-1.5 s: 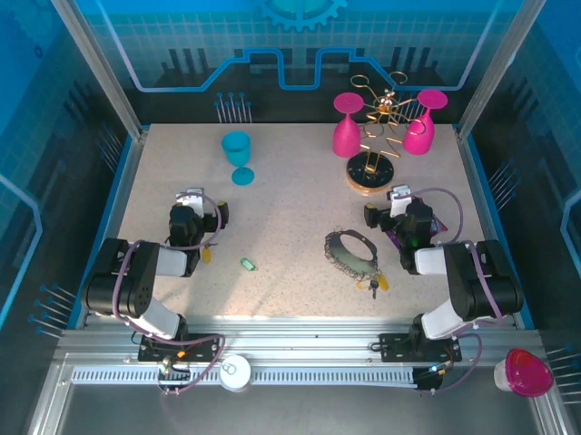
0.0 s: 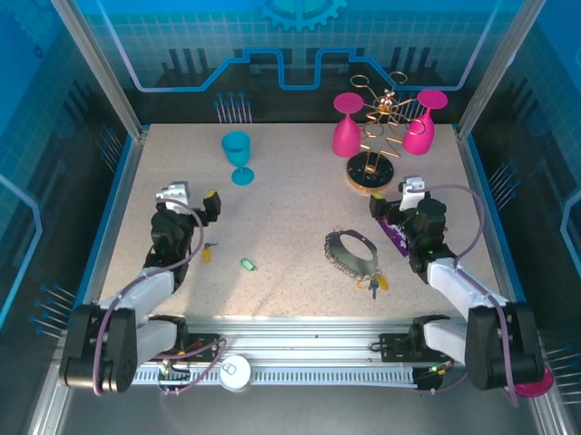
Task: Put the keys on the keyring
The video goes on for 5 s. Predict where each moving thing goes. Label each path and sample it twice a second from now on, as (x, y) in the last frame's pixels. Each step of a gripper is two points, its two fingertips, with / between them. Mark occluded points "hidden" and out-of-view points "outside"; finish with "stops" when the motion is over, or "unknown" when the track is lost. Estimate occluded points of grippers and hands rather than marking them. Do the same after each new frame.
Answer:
metal keyring plate with small rings: (351, 254) (351, 254) (351, 254) (351, 254) (351, 254) (348, 252) (337, 244) (319, 240) (310, 246) (305, 250) (306, 250)
key with yellow tag: (378, 285) (378, 285) (378, 285) (378, 285) (378, 285) (377, 283) (367, 271) (343, 252) (325, 256) (314, 258) (315, 257)
robot's left gripper: (179, 192)/(211, 191) (209, 199)/(236, 201) (258, 230)/(279, 235) (256, 231)/(278, 234) (256, 232)/(277, 234) (255, 229)/(276, 233) (268, 205)/(280, 214) (281, 203)/(285, 215) (294, 212)/(297, 224) (301, 232)/(302, 241) (303, 235)/(303, 242)
robot's right gripper: (377, 193)/(408, 189) (365, 218)/(380, 219) (337, 233)/(346, 231) (336, 228)/(344, 226) (335, 230)/(339, 229) (336, 230)/(337, 230) (323, 219)/(323, 219) (313, 225)/(313, 225) (306, 233)/(306, 233) stops

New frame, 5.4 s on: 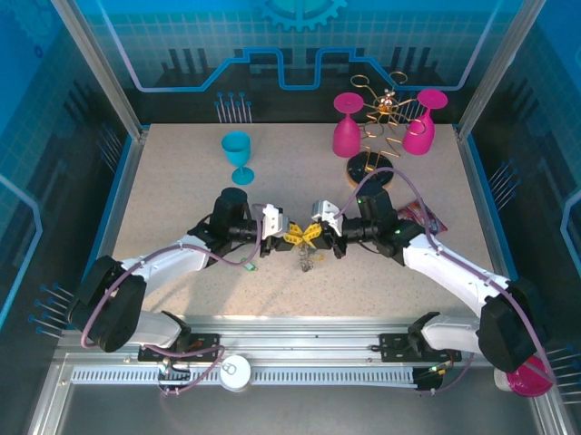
metal keyring plate with small rings: (306, 249) (304, 250) (302, 250) (299, 250) (296, 250) (298, 256) (300, 260) (301, 263) (300, 264) (298, 265) (294, 261)
key with yellow tag: (315, 256) (314, 254) (314, 253) (312, 254) (311, 255) (306, 249) (302, 245) (302, 248) (302, 250) (301, 252) (302, 256)
robot's left gripper: (303, 236)/(303, 240) (303, 238)/(303, 238) (294, 238)/(294, 238) (293, 240)/(293, 240) (294, 241)/(294, 242) (292, 237)/(293, 245) (287, 246)/(290, 253) (295, 249)/(296, 256) (297, 254)/(297, 259) (298, 256)/(298, 256) (294, 249)/(294, 250)
robot's right gripper: (305, 237)/(305, 237) (306, 241)/(309, 228) (323, 245)/(325, 236) (305, 247)/(306, 238) (298, 244)/(299, 239) (300, 246)/(300, 246) (305, 251)/(305, 250) (303, 254)/(303, 253) (302, 254)/(302, 253) (301, 255)/(301, 255) (307, 253)/(309, 243)

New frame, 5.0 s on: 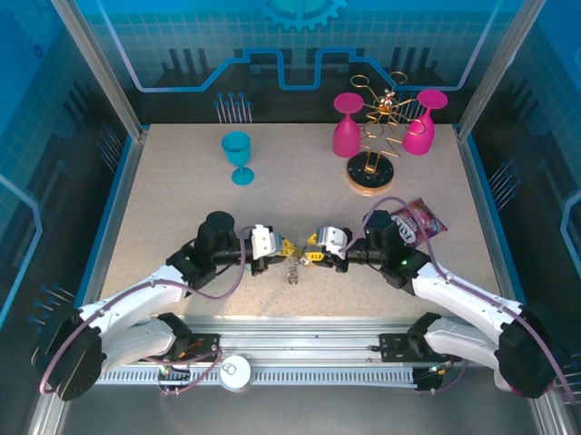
metal keyring plate with small rings: (294, 261) (290, 265) (290, 265) (290, 266) (293, 272) (294, 273) (294, 277) (291, 274) (288, 269) stops
key with yellow tag: (302, 256) (298, 256) (297, 256) (297, 256) (304, 270) (307, 276) (307, 276) (307, 275) stops
robot's left gripper: (294, 249)/(294, 250) (289, 254)/(289, 254) (289, 256)/(289, 256) (288, 248)/(289, 258) (282, 250)/(285, 260) (290, 253)/(291, 262) (291, 258)/(292, 262) (290, 260)/(291, 260) (287, 256)/(287, 256) (287, 259)/(287, 260) (287, 262)/(287, 262)
robot's right gripper: (307, 253)/(309, 243) (298, 259)/(299, 250) (294, 258)/(294, 253) (292, 257)/(292, 257) (298, 258)/(298, 257) (297, 259)/(296, 259) (294, 259)/(294, 259) (296, 262)/(296, 254) (296, 261)/(296, 253) (292, 263)/(292, 257) (292, 263)/(292, 256)

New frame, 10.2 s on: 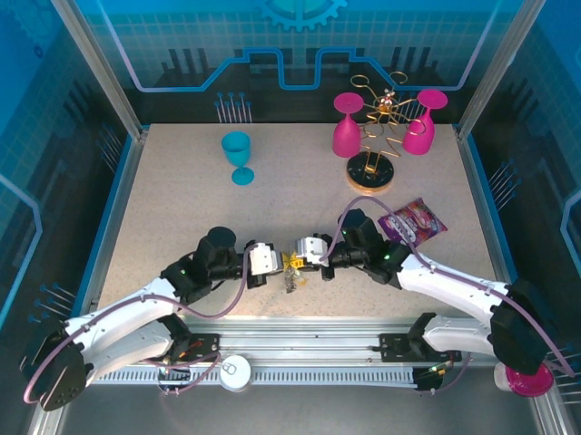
metal keyring plate with small rings: (289, 271) (284, 262) (266, 238) (263, 231) (261, 225) (259, 220) (259, 220) (260, 221) (266, 230) (269, 244) (273, 249)
key with yellow tag: (299, 277) (299, 276) (262, 259) (258, 251) (256, 243) (254, 237) (254, 237) (254, 237) (259, 242) (268, 247) (271, 249)
key with green tag: hidden hidden (249, 265) (249, 265) (249, 265) (249, 265) hidden hidden (298, 286) (317, 279) (312, 275)
robot's left gripper: (289, 262)/(289, 262) (280, 252)/(280, 252) (259, 219)/(259, 219) (254, 203)/(254, 203) (253, 202)/(253, 202) (253, 203)/(253, 203) (253, 203)/(253, 203) (254, 205)/(254, 205) (264, 213)/(264, 213) (268, 230)/(269, 231) (271, 238)/(271, 238)
robot's right gripper: (291, 262)/(291, 262) (304, 247)/(309, 234) (290, 249)/(296, 244) (272, 276)/(280, 269) (259, 284)/(259, 273) (258, 276)/(258, 266) (256, 273)/(256, 267) (268, 276)/(268, 276) (308, 288)/(308, 288) (324, 272)/(325, 272) (319, 269)/(322, 269)

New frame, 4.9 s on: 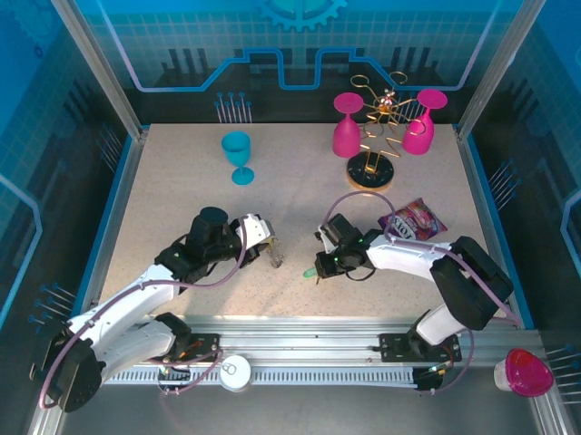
key with green tag: (312, 275) (312, 275) (312, 274) (312, 271) (320, 269) (324, 278) (323, 278) (324, 277) (324, 277) (318, 261) (316, 258)
robot's left gripper: (271, 237)/(271, 237) (271, 238)/(271, 238) (271, 238)/(271, 238) (272, 238)/(272, 239) (274, 239)/(274, 240) (274, 240)/(274, 240) (274, 240)/(274, 240) (274, 240)/(274, 240) (274, 240)/(274, 240) (275, 241)/(275, 241) (285, 252)/(285, 252)
robot's right gripper: (320, 270)/(321, 269) (318, 270)/(322, 269) (319, 273)/(322, 273) (321, 267)/(322, 267) (329, 269)/(329, 269) (330, 274)/(333, 273) (330, 274)/(334, 272) (330, 274)/(333, 272) (331, 273)/(332, 273) (326, 256)/(327, 256) (319, 246)/(319, 245)

